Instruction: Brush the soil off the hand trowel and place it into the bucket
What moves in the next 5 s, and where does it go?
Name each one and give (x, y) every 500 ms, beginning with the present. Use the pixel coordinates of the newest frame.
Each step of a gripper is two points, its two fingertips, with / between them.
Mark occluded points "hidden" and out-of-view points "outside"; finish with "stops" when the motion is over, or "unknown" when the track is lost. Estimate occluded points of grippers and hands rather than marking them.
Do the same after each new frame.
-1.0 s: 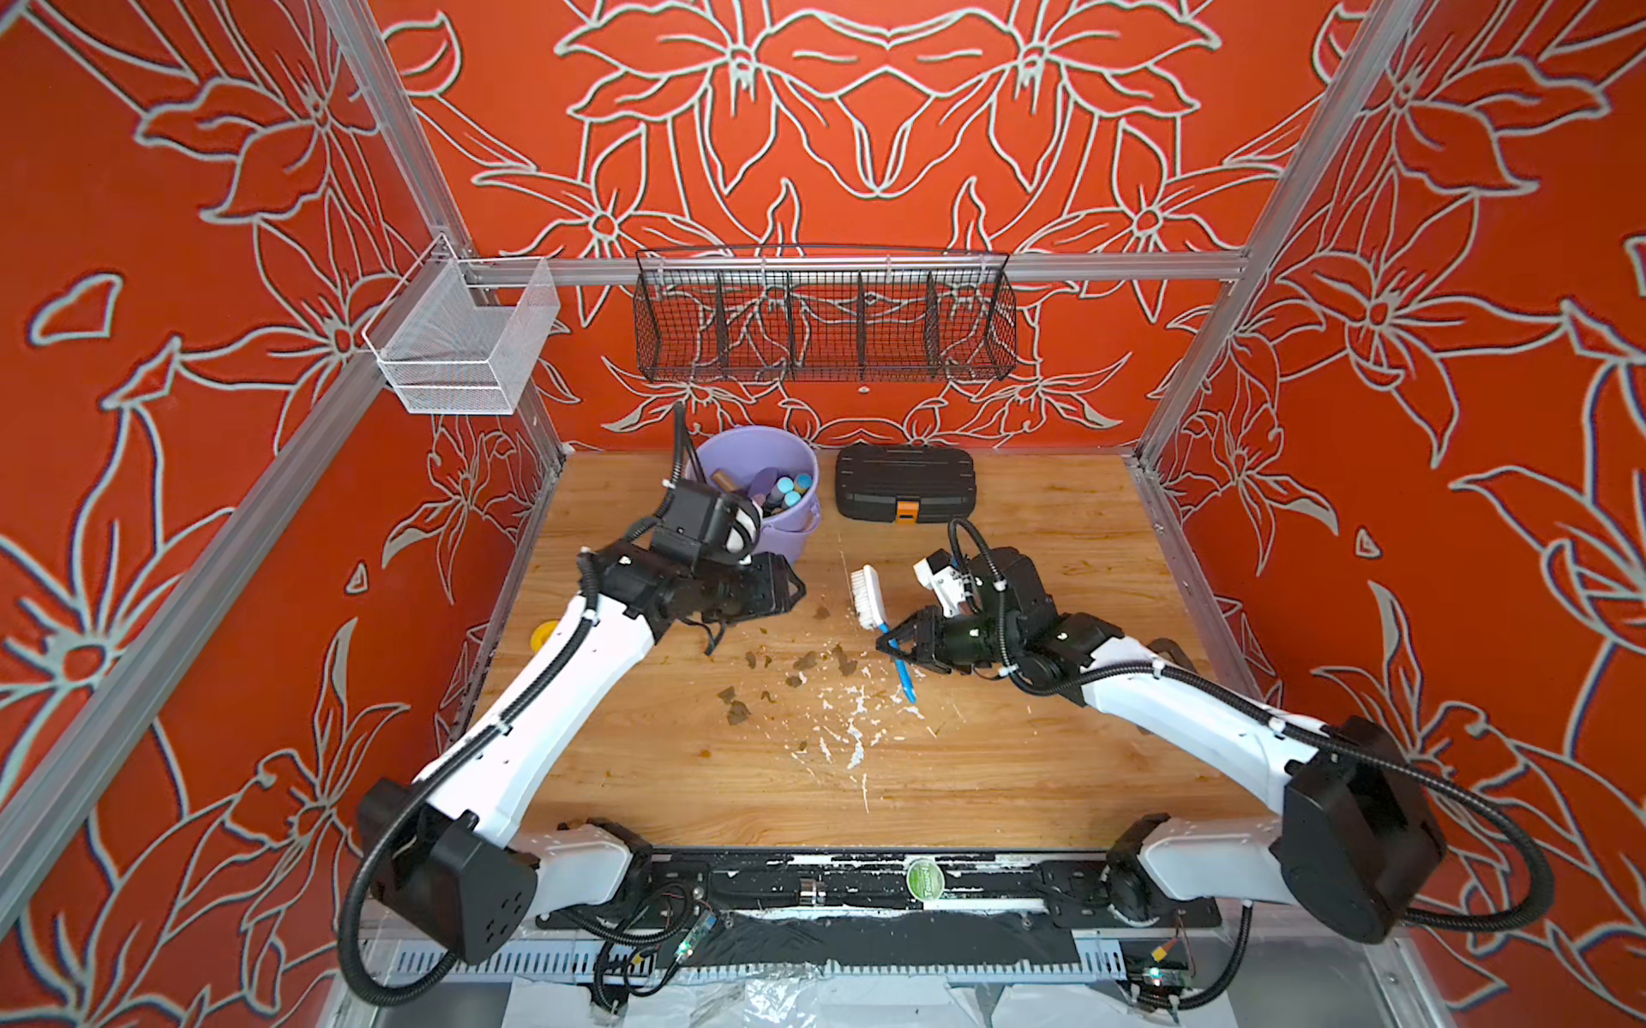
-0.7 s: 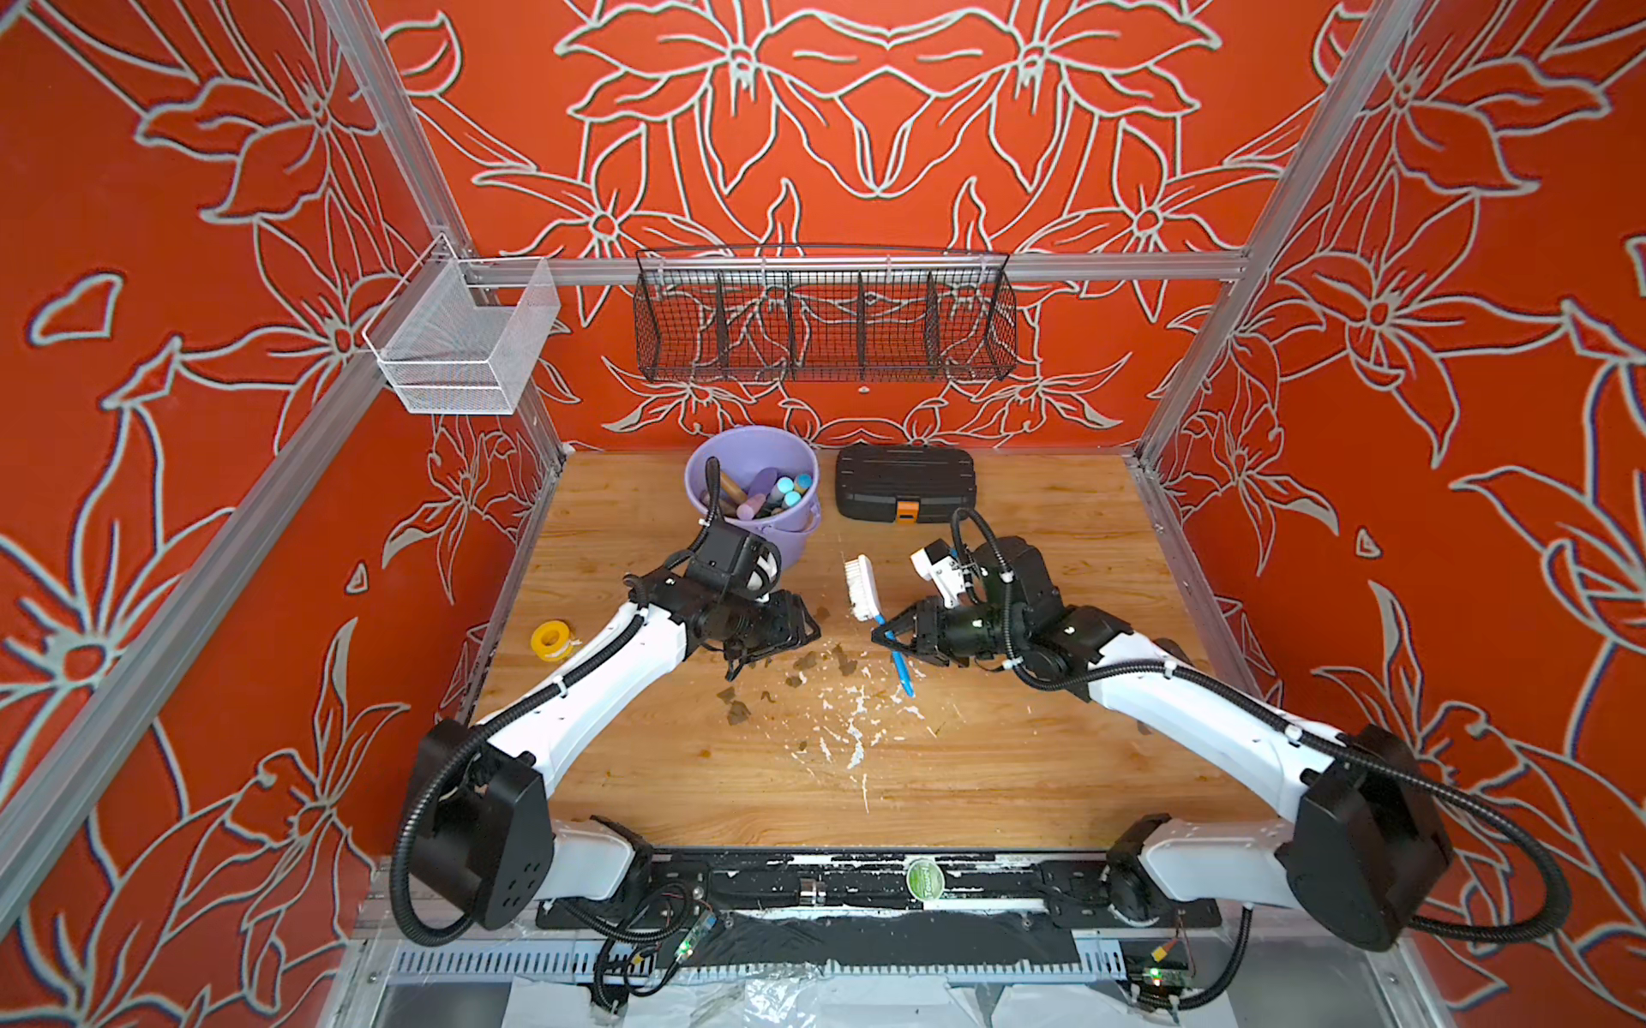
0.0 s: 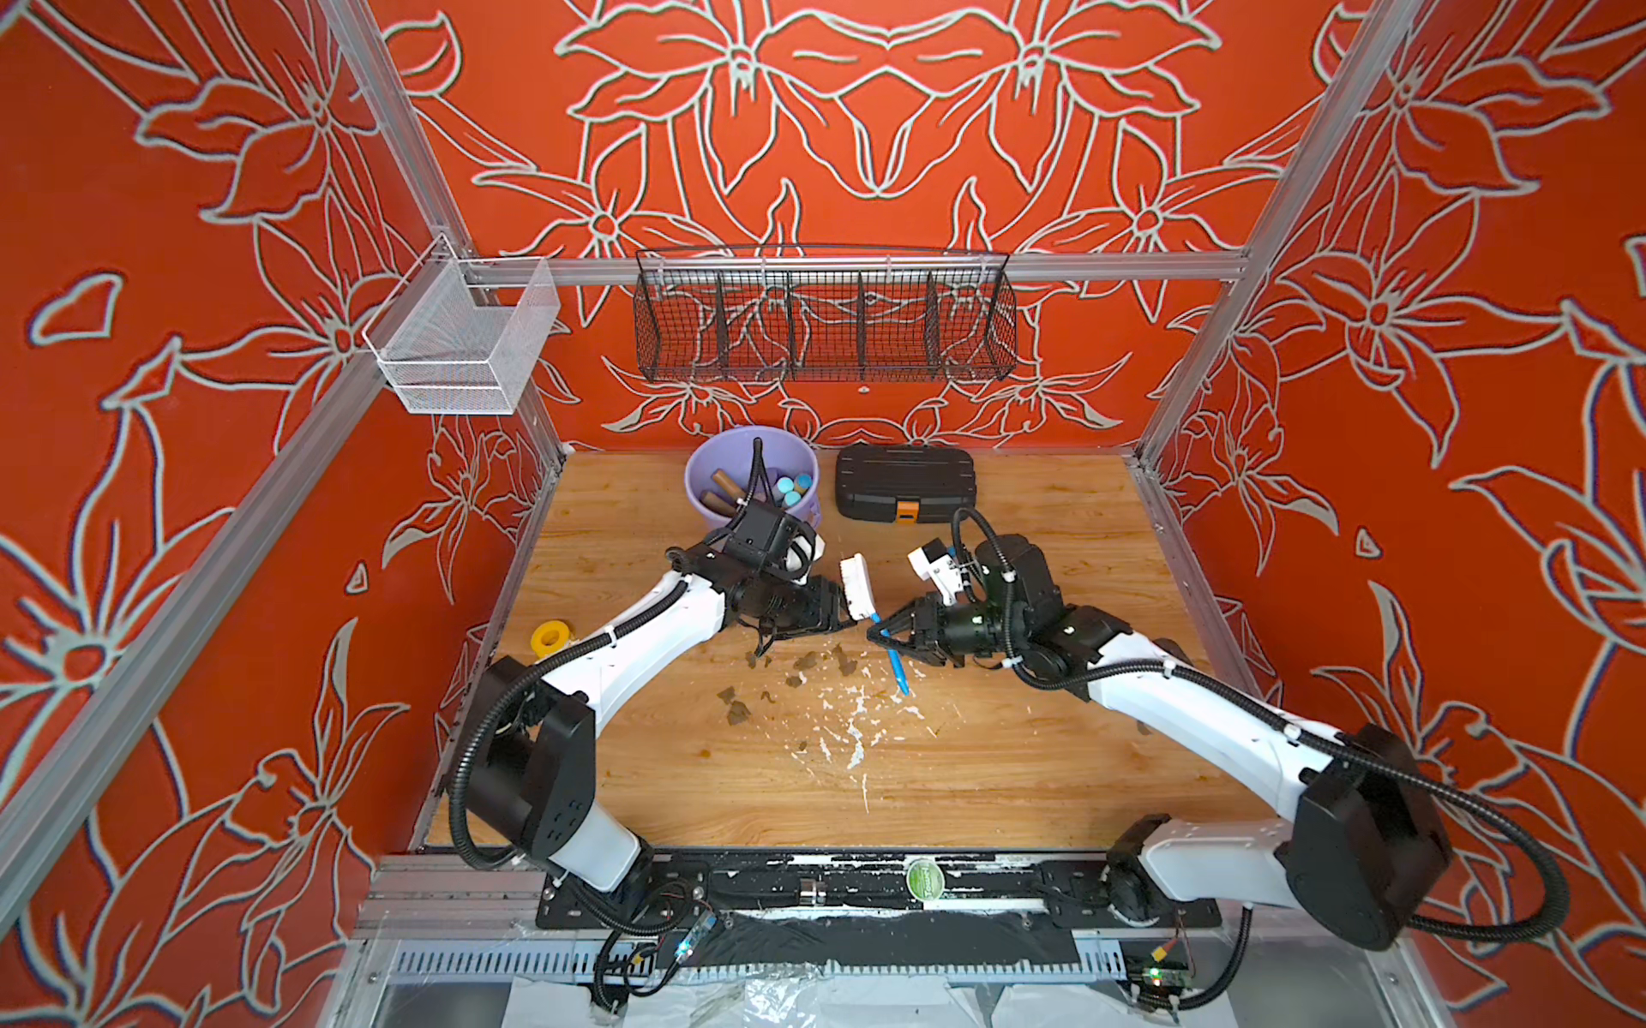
white brush with blue handle: (874, 622) (884, 645) (922, 644) (976, 638) (999, 643) stops
robot's left gripper: (823, 627)/(855, 622) (815, 597)/(839, 593) (787, 629)/(822, 624) (776, 625)/(814, 622) (765, 626)/(803, 621) (758, 625)/(797, 620) (728, 614)/(788, 606) (617, 615)/(685, 600) (607, 630)/(669, 616) (613, 649)/(672, 635) (623, 613)/(682, 603)
robot's right gripper: (869, 635)/(876, 639) (873, 666)/(879, 670) (908, 668)/(917, 671) (990, 646)/(1002, 647) (996, 660)/(1007, 660) (992, 660)/(1014, 660) (988, 605)/(1023, 608) (988, 589)/(1047, 589) (1014, 586)/(1079, 582) (1039, 610)/(1100, 609) (1039, 598)/(1100, 598)

